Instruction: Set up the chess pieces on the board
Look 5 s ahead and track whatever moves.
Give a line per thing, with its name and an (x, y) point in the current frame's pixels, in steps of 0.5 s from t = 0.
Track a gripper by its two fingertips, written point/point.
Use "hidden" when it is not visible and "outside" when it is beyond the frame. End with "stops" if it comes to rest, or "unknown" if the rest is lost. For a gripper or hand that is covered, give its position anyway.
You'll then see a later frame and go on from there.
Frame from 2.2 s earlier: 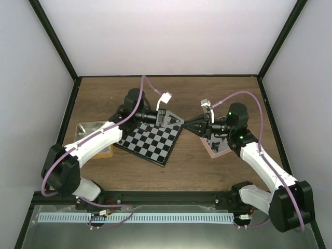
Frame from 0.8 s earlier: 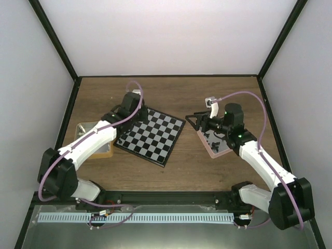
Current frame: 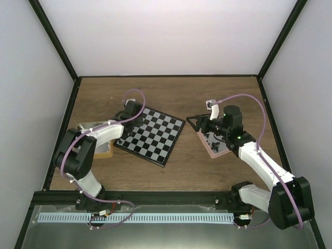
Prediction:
left gripper: (133, 131)/(131, 130) (130, 132)/(127, 131) (129, 132)/(126, 131) (129, 132)/(126, 131) (132, 126)/(128, 127) (137, 111)/(135, 119) (138, 102)/(136, 113) (137, 99)/(136, 110) (137, 99)/(135, 110) (123, 92)/(125, 105) (100, 87)/(106, 102)
right gripper: (187, 118)/(188, 122) (187, 118)/(188, 122) (187, 118)/(188, 122) (187, 118)/(188, 122) (192, 118)/(193, 123) (204, 117)/(204, 125) (211, 128)/(213, 134) (213, 135)/(216, 138) (212, 132)/(215, 134) (191, 125)/(192, 127) (147, 137)/(149, 139)

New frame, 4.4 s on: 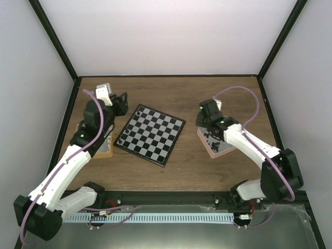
left gripper: (126, 92)/(127, 105) (103, 88)/(109, 103) (85, 88)/(94, 103) (80, 89)/(90, 104) (82, 90)/(92, 105) (82, 90)/(93, 105) (90, 87)/(99, 102) (114, 88)/(118, 102) (120, 88)/(123, 103) stops
right gripper: (197, 123)/(198, 125) (153, 135)/(154, 138) (128, 144)/(130, 146) (120, 145)/(123, 147) (118, 144)/(122, 147) (118, 141)/(122, 145) (154, 130)/(158, 134) (200, 126)/(204, 130) (221, 131)/(225, 135) (223, 134)/(227, 138) (223, 135)/(226, 138)

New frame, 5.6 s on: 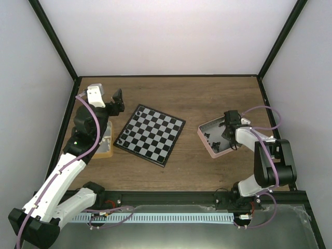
left gripper: (120, 89)/(123, 103) (120, 89)/(123, 103) (120, 89)/(123, 103) (110, 91)/(115, 106) (106, 90)/(113, 105) (106, 90)/(113, 105) (107, 90)/(113, 105) stops
right gripper: (223, 136)/(226, 138) (220, 126)/(222, 128) (179, 128)/(181, 130) (139, 140)/(142, 141) (131, 141)/(134, 142) (129, 139)/(131, 141) (128, 139)/(131, 140) (128, 138)/(131, 140) (127, 137)/(131, 140) (148, 133)/(152, 137) (188, 127)/(192, 131)

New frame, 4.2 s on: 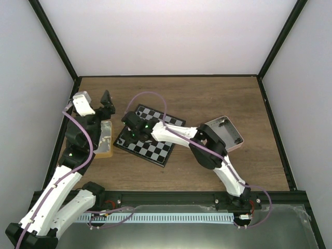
black chess piece: (222, 125) hidden hidden hidden hidden hidden hidden (168, 122) (160, 122) (161, 122) (159, 118)
left gripper: (107, 90)/(113, 105) (108, 90)/(114, 105) (109, 90)/(114, 105) (109, 90)/(115, 105) (110, 90)/(115, 105) (111, 90)/(116, 105) (132, 99)/(133, 110) (156, 110)/(154, 117) (160, 118)/(159, 124) (160, 115)/(159, 121) (158, 111)/(158, 116)
right gripper: (126, 137)/(130, 140) (166, 130)/(170, 134) (207, 124)/(210, 128) (216, 122)/(220, 127) (217, 122)/(220, 126) (216, 121)/(218, 124) (194, 121)/(195, 123) (168, 121)/(168, 123) (159, 121)/(160, 123) (160, 121)/(161, 124) (159, 117)/(159, 119)

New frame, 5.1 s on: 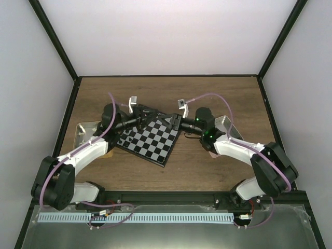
black chess piece: (158, 116) (157, 114) hidden hidden (167, 144) (167, 144) hidden hidden hidden hidden hidden
left gripper: (158, 110)/(157, 115) (156, 110)/(155, 115) (139, 107)/(140, 116) (132, 107)/(133, 119) (137, 111)/(137, 122) (152, 124)/(151, 133) (163, 135)/(162, 143) (170, 141)/(167, 148) (168, 142)/(166, 146) (159, 136)/(156, 138) (144, 127)/(142, 128)
right gripper: (158, 115)/(158, 118) (157, 113)/(157, 116) (164, 130)/(165, 133) (166, 139)/(168, 141) (166, 141)/(169, 143) (170, 124)/(173, 129) (180, 121)/(181, 127) (187, 123)/(188, 129) stops

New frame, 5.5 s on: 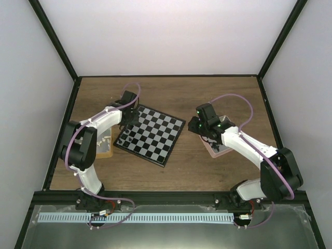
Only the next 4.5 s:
black chess piece: (217, 144) (217, 144) (217, 144) hidden hidden hidden hidden (208, 117) (176, 118) (158, 123)
left gripper: (135, 122)/(133, 123) (135, 121)/(132, 123) (135, 117)/(132, 121) (136, 101)/(135, 112) (137, 100)/(134, 112) (137, 100)/(134, 112) (137, 100)/(134, 112) (142, 102)/(139, 112) (150, 107)/(145, 117) (154, 114)/(152, 123)
right gripper: (188, 123)/(189, 130) (188, 123)/(189, 130) (189, 124)/(191, 130) (196, 127)/(199, 132) (208, 138)/(211, 143) (210, 141)/(214, 146) (209, 140)/(212, 143) (207, 123)/(210, 125) (176, 119)/(175, 122) (158, 123)/(158, 126)

